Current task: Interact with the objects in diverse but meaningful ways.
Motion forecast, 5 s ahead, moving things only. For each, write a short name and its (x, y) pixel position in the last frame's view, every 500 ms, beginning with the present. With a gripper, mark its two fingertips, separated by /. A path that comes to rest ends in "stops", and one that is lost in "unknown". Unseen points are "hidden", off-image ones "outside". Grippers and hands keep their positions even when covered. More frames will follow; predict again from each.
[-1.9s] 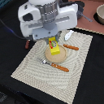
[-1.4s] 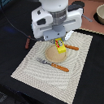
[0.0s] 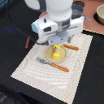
white toy fish: hidden (69, 35) (69, 35) (69, 35) (69, 35) (69, 35) (68, 35) (67, 35) (70, 34) (66, 33) (58, 35)
gripper: (53, 45)/(67, 41) (62, 33)/(77, 29) (65, 26)/(79, 24) (64, 27)/(77, 29) (62, 30)/(74, 33) (61, 32)/(73, 35) (63, 33)/(73, 35) (66, 33)/(70, 34) (70, 31)/(74, 33) (66, 30)/(71, 32) (59, 32)/(63, 34)

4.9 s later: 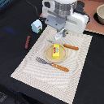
white toy fish: (60, 34) (52, 39) (41, 45) (32, 50) (26, 49) (22, 48) (19, 50) (16, 53) (15, 57) (13, 61) (13, 61)
gripper: (60, 31)/(65, 33) (52, 36)/(56, 39) (43, 42)/(47, 45) (33, 47)/(37, 50) (26, 44)/(31, 47) (21, 44)/(27, 45) (17, 46)/(22, 45) (11, 51)/(16, 49) (8, 58)/(13, 55) (8, 61)/(16, 57) (2, 58)/(17, 50)

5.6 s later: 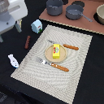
gripper: (1, 38)/(17, 29) (10, 24)/(24, 16) (23, 15)/(34, 7) (32, 9)/(41, 2) (36, 13)/(43, 6) (39, 19)/(45, 11) (39, 22)/(45, 15) (37, 23)/(46, 17) (36, 26)/(45, 20) (34, 28)/(44, 22) (32, 28)/(42, 23)

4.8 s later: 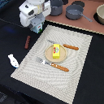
light blue milk carton: (37, 26) (39, 25) (42, 23) (44, 21) (53, 15) (61, 16) (66, 21) (66, 27) (64, 31) (64, 34) (64, 34)
gripper: (33, 28)/(42, 23) (33, 27)/(41, 23) (34, 27)/(40, 23) (41, 20)/(48, 17) (49, 13)/(57, 9) (57, 13)/(65, 9) (63, 20)/(71, 16) (63, 26)/(70, 23) (60, 31)/(68, 28) (61, 33)/(69, 30) (60, 32)/(72, 28)

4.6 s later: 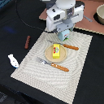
gripper: (59, 34)/(71, 29) (59, 31)/(71, 27) (56, 23)/(70, 19) (47, 21)/(62, 17) (37, 27)/(54, 24) (26, 33)/(43, 32) (18, 34)/(35, 35) (14, 36)/(30, 37) (16, 35)/(30, 36) (18, 38)/(32, 39) (20, 41)/(33, 42)

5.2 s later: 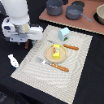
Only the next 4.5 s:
brown toy sausage: (28, 42) (28, 42) (28, 41) (29, 33) (36, 19) (45, 10) (54, 4) (61, 1) (67, 0) (73, 0)
gripper: (20, 42)/(33, 43) (24, 43)/(32, 43) (27, 43)/(30, 43) (27, 34)/(30, 34) (35, 19)/(38, 19) (45, 9)/(48, 8) (53, 4)/(56, 4) (61, 1)/(63, 0) outside outside

